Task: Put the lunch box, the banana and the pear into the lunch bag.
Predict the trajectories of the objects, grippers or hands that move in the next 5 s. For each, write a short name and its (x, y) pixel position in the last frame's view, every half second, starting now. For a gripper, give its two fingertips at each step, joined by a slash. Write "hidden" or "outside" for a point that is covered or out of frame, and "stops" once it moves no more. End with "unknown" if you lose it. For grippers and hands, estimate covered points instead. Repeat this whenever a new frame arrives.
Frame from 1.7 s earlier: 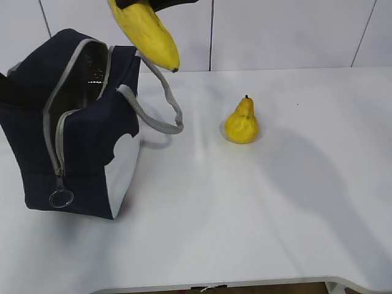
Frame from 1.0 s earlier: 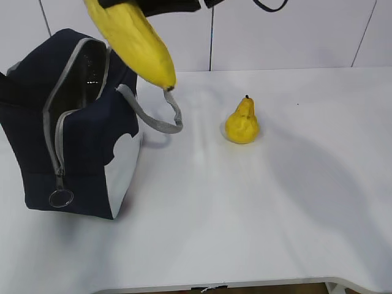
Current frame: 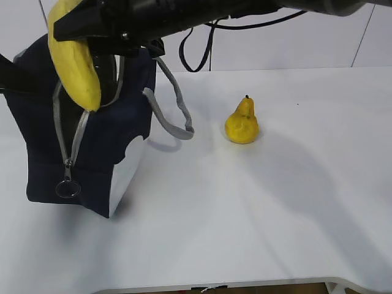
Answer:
yellow banana: (73, 54) (80, 80) (80, 103) (77, 113) (75, 114) (73, 116) stops
robot's right gripper: (61, 28)/(78, 42) (69, 65)/(85, 73) (66, 117)/(83, 117) (61, 118)/(80, 116) (59, 102)/(87, 93) (107, 63)/(130, 47) outside (284, 81)/(312, 69) (274, 119)/(303, 109) (253, 130)/(277, 117) (241, 126)/(263, 114)

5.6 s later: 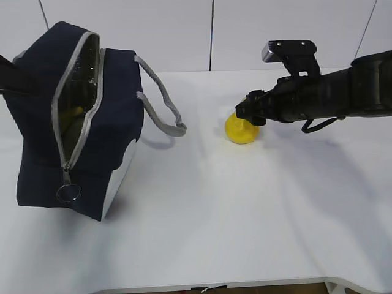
yellow banana: (72, 117) (72, 117) (72, 117) (72, 117) (72, 117) (72, 117) (74, 117) (77, 116) (81, 116) stops
yellow pear: (242, 123) (242, 123) (242, 123) (240, 123) (240, 123) (234, 107) (212, 72) (160, 49) (111, 32) (97, 66) (104, 73)
navy lunch bag: (75, 121) (75, 121) (75, 121) (75, 121) (75, 121) (75, 121) (78, 120) (85, 117) (92, 115) stops
pale green lunch box: (75, 140) (75, 140) (75, 140) (75, 140) (75, 140) (75, 140) (78, 139) (86, 137) (94, 135) stops
robot's left gripper: (33, 86)/(33, 86) (33, 86)/(33, 86) (33, 86)/(33, 86) (33, 86)/(33, 86) (33, 86)/(33, 86) (33, 85)/(33, 85) (32, 85)/(33, 85) (38, 80)/(38, 80) (44, 72)/(44, 72) stops
robot's right gripper: (238, 114)/(262, 109) (232, 107)/(256, 107) (230, 109)/(254, 109) (237, 109)/(252, 109) (239, 109)/(250, 109) (236, 96)/(247, 96) (227, 41)/(238, 40) outside (119, 0)/outside (98, 56)/(106, 45) (101, 61)/(109, 51)

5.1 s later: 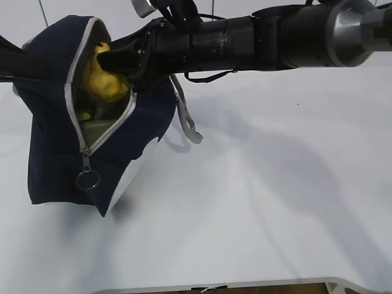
yellow banana: (81, 116) (81, 116) (81, 116) (81, 116) (81, 116) (81, 116) (81, 116) (81, 116) (81, 116) (81, 116) (95, 118)
yellow pear: (106, 75) (124, 112) (124, 113) (124, 113) (125, 113) (125, 113) (125, 113) (125, 113) (125, 113) (124, 112) (132, 109)
navy lunch bag: (93, 114) (96, 115) (96, 115) (96, 115) (96, 115) (96, 115) (96, 115) (96, 115) (96, 115) (96, 115) (106, 112)
pale green lunch box: (94, 135) (94, 135) (94, 135) (94, 135) (94, 135) (94, 135) (94, 135) (94, 135) (94, 135) (94, 135) (103, 135)
robot's right gripper: (103, 61)/(112, 51) (101, 62)/(113, 48) (127, 9)/outside outside (174, 41)/(194, 46) (203, 57)/(218, 69) (189, 88)/(202, 99) (179, 72)/(191, 83) (175, 81)/(187, 91) (173, 87)/(178, 92) (175, 85)/(175, 86)

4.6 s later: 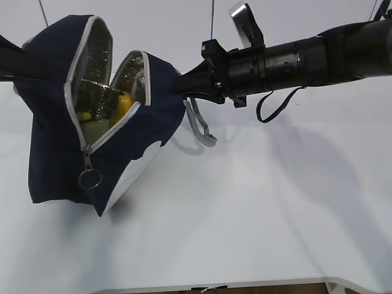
yellow banana: (81, 116) (96, 119) (120, 121) hidden hidden hidden hidden hidden hidden hidden hidden
yellow pear: (124, 112) (133, 109) (145, 108) hidden hidden hidden hidden hidden hidden hidden hidden
navy lunch bag: (96, 115) (107, 112) (127, 111) (179, 123) (219, 121) (238, 110) (238, 103) (236, 102) (236, 105) (238, 105) (241, 107)
pale green lunch box: (94, 135) (105, 135) (124, 136) hidden hidden hidden hidden hidden hidden hidden hidden
robot's left gripper: (44, 71)/(44, 71) (43, 69)/(43, 69) (73, 67)/(73, 67) (155, 94)/(155, 94) (204, 79)/(204, 79) (211, 83)/(211, 83) (217, 85)/(217, 85) (212, 83)/(212, 83) stops
robot's right gripper: (174, 88)/(177, 91) (175, 84)/(176, 85) (188, 69)/(189, 69) (220, 70)/(221, 70) (261, 63)/(262, 63) (271, 44)/(272, 44) (269, 36)/(270, 36) (265, 42)/(266, 42) (262, 43)/(266, 42) (259, 39)/(271, 37) (271, 10)/(283, 6)

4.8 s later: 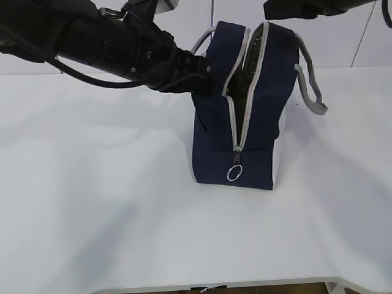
robot's left gripper: (211, 85)/(211, 85) (211, 85)/(211, 85) (212, 85)/(212, 85) (213, 86)/(213, 86) (215, 85)/(215, 85) (214, 88)/(219, 88) (209, 91)/(231, 92) (193, 79)/(212, 86) (192, 98)/(210, 109) (201, 100)/(219, 107) (195, 98)/(206, 101)
robot's right gripper: (265, 13)/(278, 10) (284, 16)/(294, 10) (300, 52)/(308, 45) (322, 123)/(330, 112) (344, 175)/(352, 160) (355, 221)/(363, 204) (355, 221)/(363, 203) (355, 217)/(363, 200) (354, 209)/(363, 193) stops

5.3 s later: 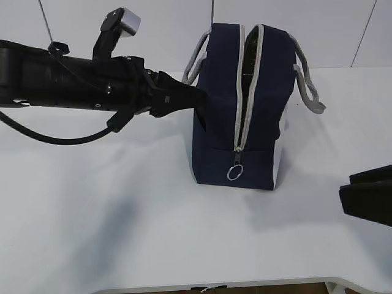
robot's left gripper: (196, 96)/(205, 98) (198, 95)/(209, 98) (195, 95)/(207, 98) (197, 101)/(208, 104) (202, 92)/(213, 94) (203, 88)/(209, 89) (207, 89)/(207, 89) (208, 91)/(209, 91) (209, 93)/(209, 93) (210, 95)/(210, 95) (212, 99)/(212, 99)
robot's right gripper: (345, 204)/(354, 189) (343, 202)/(353, 187) (341, 197)/(350, 183) (325, 194)/(334, 181) (320, 193)/(330, 180) (321, 193)/(330, 179) (319, 170)/(329, 156) (293, 183)/(296, 161) (278, 208)/(278, 186) (261, 213)/(263, 184) (239, 207)/(251, 184)

